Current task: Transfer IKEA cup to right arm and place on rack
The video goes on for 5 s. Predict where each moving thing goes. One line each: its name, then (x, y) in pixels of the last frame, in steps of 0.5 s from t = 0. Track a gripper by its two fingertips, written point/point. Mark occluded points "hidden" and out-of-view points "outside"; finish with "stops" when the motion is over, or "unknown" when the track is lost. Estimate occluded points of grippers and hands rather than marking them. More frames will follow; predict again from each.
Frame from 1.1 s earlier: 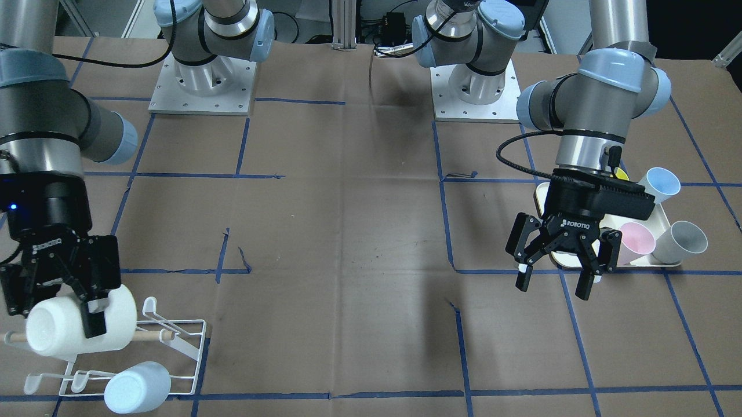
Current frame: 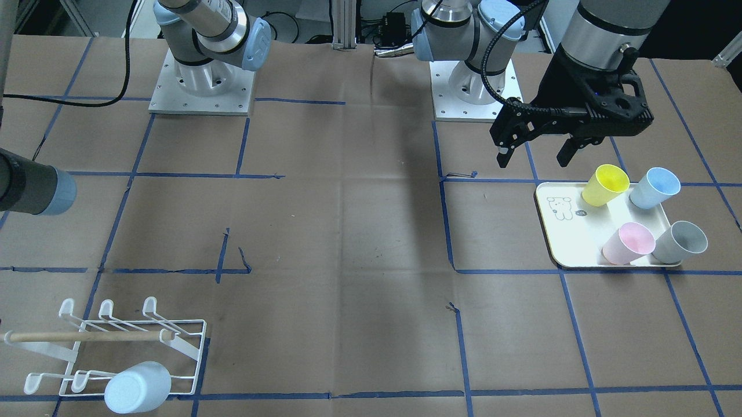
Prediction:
white cup: hidden hidden (16, 390) (29, 389) (46, 387) (56, 386) stops
robot's left gripper: (558, 166)/(503, 167) (557, 162)/(502, 163) (563, 171)/(509, 175) (567, 188)/(513, 192) (565, 188)/(510, 191) (561, 188)/(504, 190) (560, 187)/(504, 188) (559, 184)/(502, 185) (555, 175)/(499, 176) stops
robot's right gripper: outside outside (2, 412)/outside (27, 402)/outside (38, 394)/outside (27, 383)/outside (61, 336)/outside (164, 275)/(102, 285) (214, 210)/(161, 214) (225, 148)/(172, 150) (224, 133)/(170, 134)

